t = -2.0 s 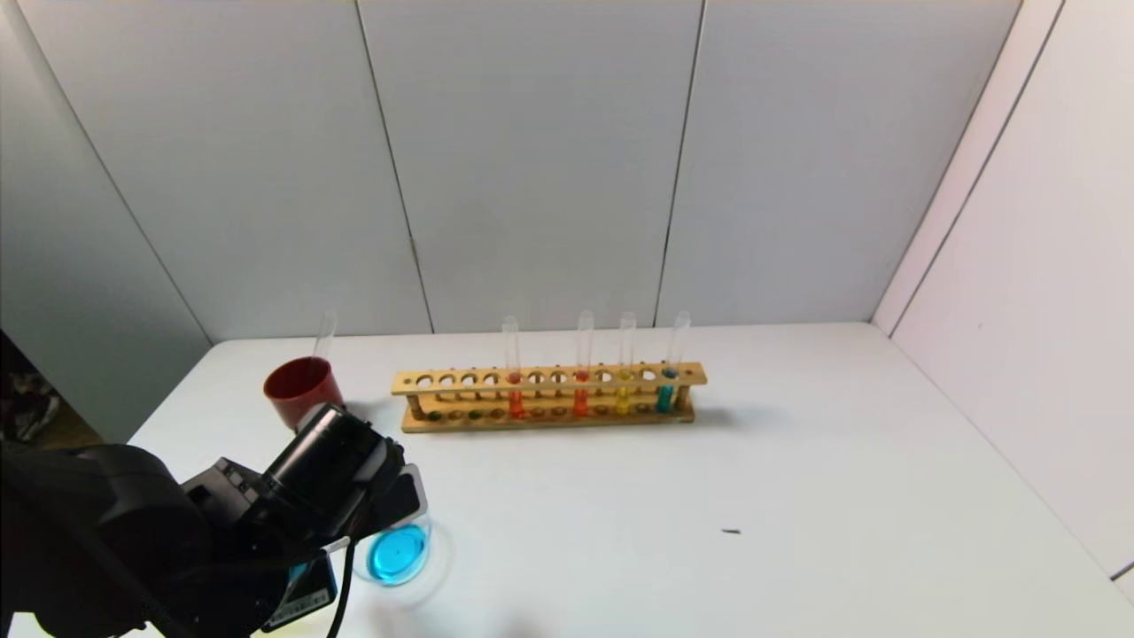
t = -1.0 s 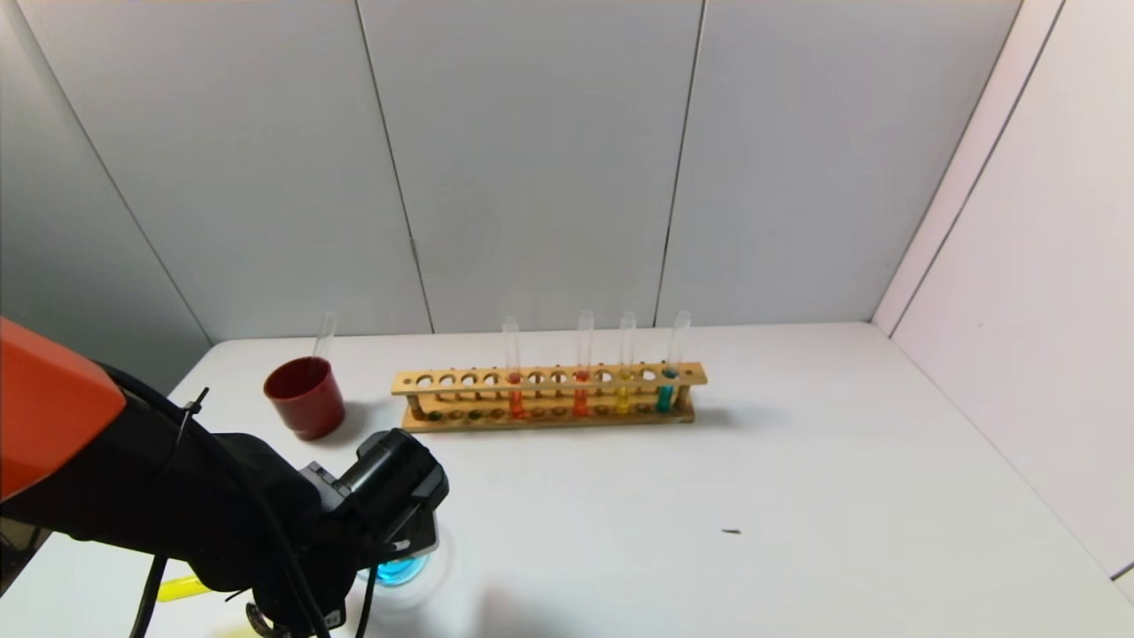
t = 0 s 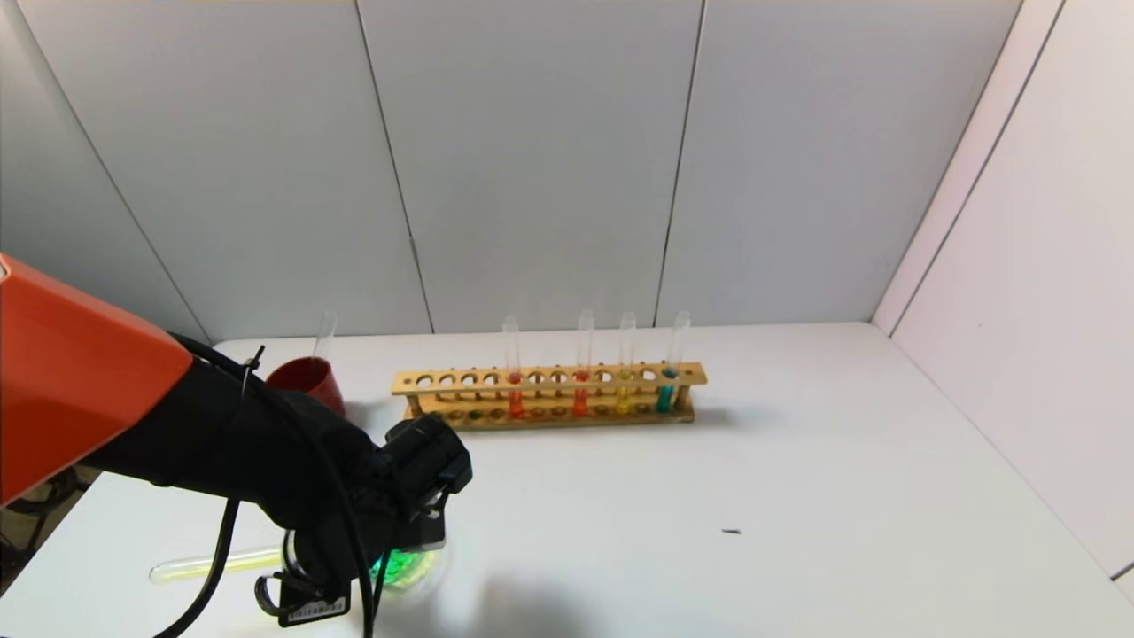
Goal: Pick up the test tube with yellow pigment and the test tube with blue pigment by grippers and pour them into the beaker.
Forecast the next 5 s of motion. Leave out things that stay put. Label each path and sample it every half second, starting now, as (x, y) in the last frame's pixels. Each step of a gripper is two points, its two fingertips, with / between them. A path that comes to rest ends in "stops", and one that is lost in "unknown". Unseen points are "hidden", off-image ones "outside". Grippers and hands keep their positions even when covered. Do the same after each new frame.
test tube with yellow pigment: (268, 558) (268, 548) (268, 538) (271, 527) (271, 528) (274, 548) (238, 512) (199, 468) (193, 376) (241, 324) (273, 317)
robot's left gripper: (313, 542)/(312, 558) (311, 533)/(310, 549) (308, 532)/(305, 549) (318, 522)/(314, 538) (317, 524)/(313, 540) (325, 534)/(322, 550) (332, 524)/(338, 539) (247, 431)/(260, 440) (202, 333)/(218, 338) (248, 282)/(263, 284) (276, 277)/(289, 277)

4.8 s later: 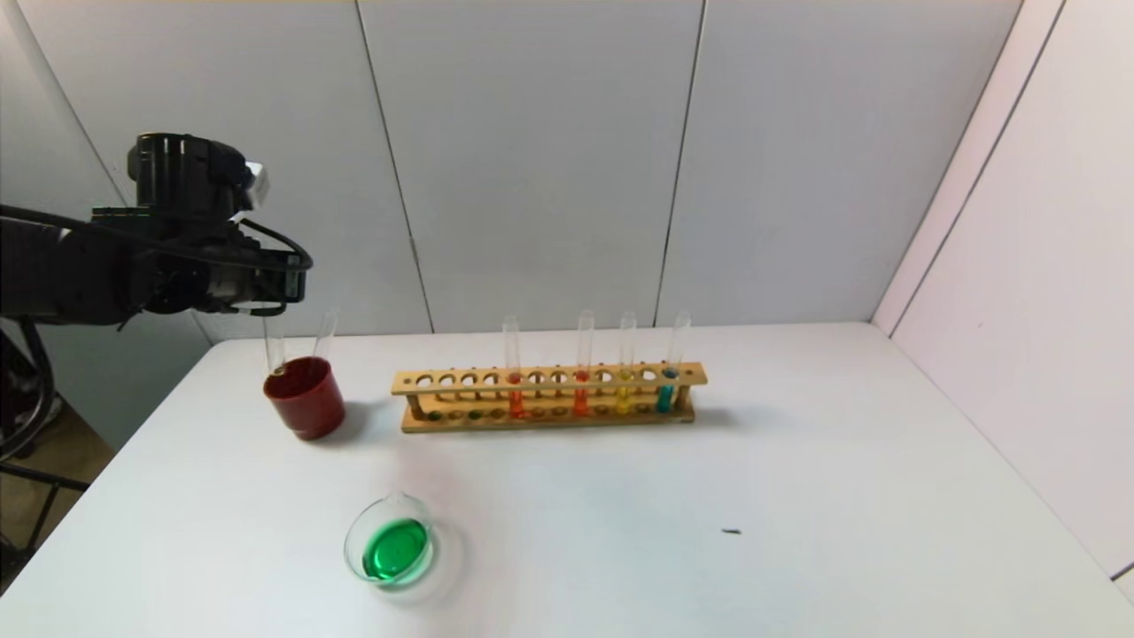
test tube with yellow pigment: (271, 308) (275, 329) (278, 350) (277, 377) (275, 393) stops
robot's left gripper: (268, 276)/(282, 277) (282, 283)/(294, 282) (281, 316)/(293, 315) (275, 338)/(289, 337) (240, 334)/(306, 331) (154, 281)/(260, 279) outside/(99, 288) outside outside outside outside

